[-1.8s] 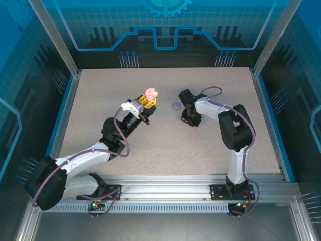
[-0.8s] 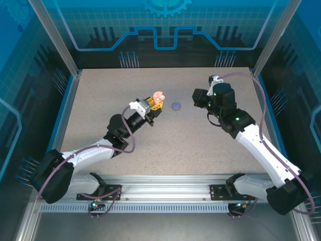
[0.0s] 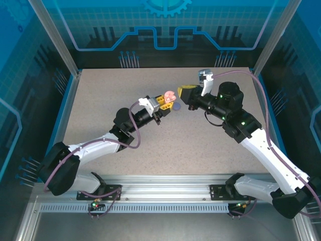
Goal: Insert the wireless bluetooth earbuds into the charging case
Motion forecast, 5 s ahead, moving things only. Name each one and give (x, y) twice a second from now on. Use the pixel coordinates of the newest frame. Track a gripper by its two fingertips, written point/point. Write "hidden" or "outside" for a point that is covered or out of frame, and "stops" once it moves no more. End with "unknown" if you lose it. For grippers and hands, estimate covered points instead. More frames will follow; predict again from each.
pink earbud: (178, 89) (173, 93) stops
robot's right gripper: (180, 89)/(182, 88) (174, 92)/(176, 91) (174, 92)/(175, 91) (175, 93)/(176, 93) (174, 93)/(175, 93) (172, 92)/(173, 91) (173, 93)/(174, 92) (172, 95)/(173, 95) (171, 94)/(173, 94) (171, 94)/(178, 92) (184, 83)/(194, 82)

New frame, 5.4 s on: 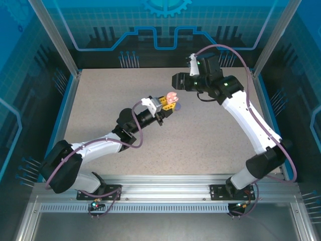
pink charging case: (172, 98) (175, 103) (174, 102) hidden hidden hidden hidden (158, 116) stops
robot's left gripper: (172, 100)/(175, 103) (174, 103)/(176, 107) (173, 103)/(176, 105) (160, 116)/(162, 116) (161, 116)/(163, 115) (155, 118)/(161, 115) (136, 118)/(149, 111) (114, 106)/(129, 101) (107, 113)/(124, 114) (104, 112)/(121, 112) (107, 113)/(124, 114)
robot's right gripper: (174, 81)/(184, 81) (172, 92)/(182, 92) (194, 99)/(205, 101) (198, 113)/(209, 116) (199, 114)/(210, 118) (200, 114)/(211, 118) (201, 109)/(217, 116) (215, 107)/(233, 112) (226, 113)/(244, 118) (219, 111)/(236, 114) (210, 113)/(228, 113)

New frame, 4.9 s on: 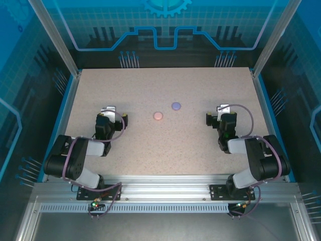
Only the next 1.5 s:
robot's right gripper: (211, 113)/(229, 112) (210, 113)/(227, 111) (208, 113)/(225, 111) (206, 113)/(223, 110)

